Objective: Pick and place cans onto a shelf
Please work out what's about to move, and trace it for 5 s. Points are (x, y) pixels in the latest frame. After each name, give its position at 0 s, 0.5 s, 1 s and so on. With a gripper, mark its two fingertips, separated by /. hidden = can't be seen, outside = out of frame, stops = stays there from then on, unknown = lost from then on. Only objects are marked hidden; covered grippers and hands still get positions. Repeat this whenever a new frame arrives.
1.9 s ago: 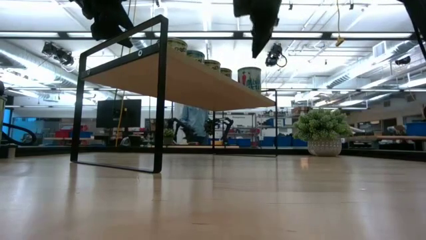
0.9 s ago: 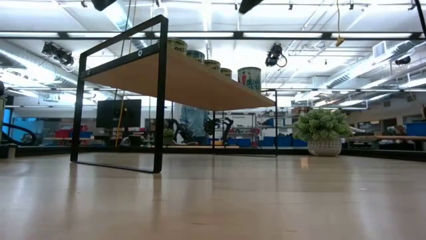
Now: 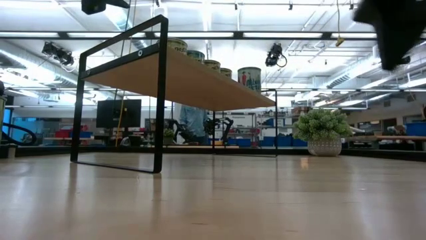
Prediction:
red and white can: hidden hidden hidden hidden hidden (318, 72) (268, 64) (246, 65) (239, 72) (234, 77) (233, 79)
robot's right gripper: outside/(383, 68) outside/(403, 47) outside/(414, 108) outside outside/(376, 116) (322, 62)/(300, 77) (268, 56)/(261, 65) (242, 66)/(241, 71) (232, 69)/(234, 75) (233, 70)/(235, 76) (231, 67)/(235, 71)

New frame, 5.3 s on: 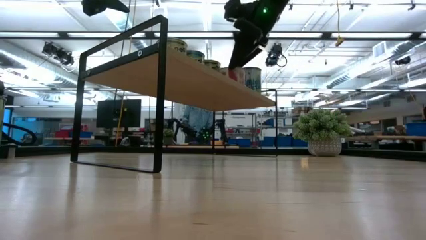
green peas can: (1, 120) (1, 120) (1, 120) (1, 120) (1, 120) (1, 120) (1, 120) (2, 126) (3, 139) (10, 146) (26, 148)
robot's left gripper: (129, 12)/outside (129, 12)/outside (129, 11)/outside outside outside outside outside outside outside outside (6, 136)/outside
robot's right gripper: (230, 68)/(237, 68) (226, 67)/(235, 66) (228, 69)/(238, 67) (211, 25)/(221, 33) outside/(225, 5) outside outside outside outside outside outside

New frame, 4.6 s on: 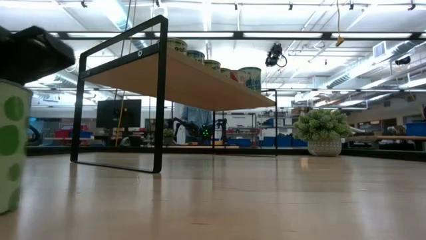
green peas can: (11, 147) (29, 148) (128, 117) (168, 127) (198, 140) (203, 150) (204, 149) (207, 144) (221, 114) (241, 62) (238, 52)
robot's left gripper: outside (14, 135)/outside (122, 121)/(77, 101) (167, 120)/(154, 103) (168, 130)/(153, 116) (168, 130)/(153, 116) (169, 130)/(155, 114) (175, 123)/(164, 103) (160, 75)/(137, 27) outside outside
robot's right gripper: outside outside outside outside/(306, 21) (321, 17)/(301, 67) (286, 71)/(262, 107) (235, 146)/(232, 154) (209, 128)/(213, 143) (225, 111)/(218, 126) (244, 42)/(239, 64) (241, 39)/(241, 57)

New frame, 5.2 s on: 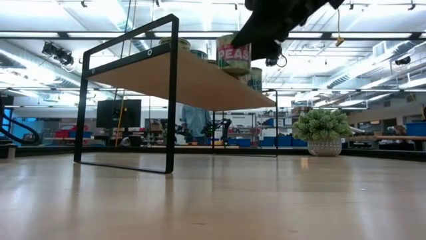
green peas can: (234, 55) (232, 66) (231, 68) (231, 69) (231, 69) (229, 70) (225, 72) (221, 72) stops
robot's right gripper: (232, 46)/(235, 61) (228, 61)/(233, 73) (224, 57)/(230, 70) (224, 34)/(228, 47) (249, 55)/(255, 62) (244, 73)/(255, 74) (245, 64)/(255, 69) (235, 73)/(248, 76) (221, 40)/(232, 52) (203, 49)/(212, 63) (223, 67)/(234, 70)

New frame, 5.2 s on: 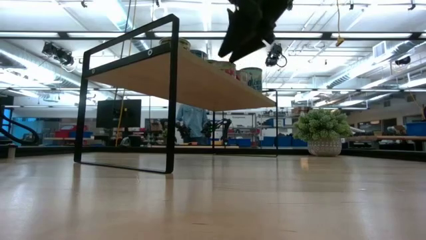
robot's left gripper: outside outside outside outside outside outside outside outside outside (93, 43)/outside outside
robot's right gripper: (221, 57)/(231, 62) (206, 67)/(218, 72) (211, 75)/(222, 78) (203, 1)/(214, 15) outside outside outside outside outside stops

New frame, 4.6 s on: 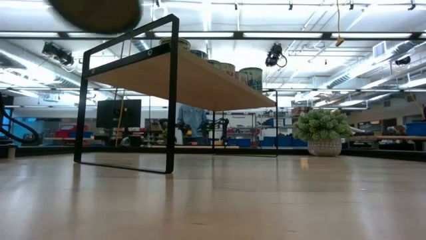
teal can: (95, 10) hidden hidden hidden (191, 59) stops
robot's left gripper: (118, 23)/outside outside outside (193, 50)/(209, 33) (188, 66)/(203, 56) (188, 66)/(207, 52) (198, 47)/(217, 30) outside outside outside outside
robot's right gripper: outside outside outside outside outside outside outside outside outside (199, 10)/(209, 21) (191, 39)/(201, 41)

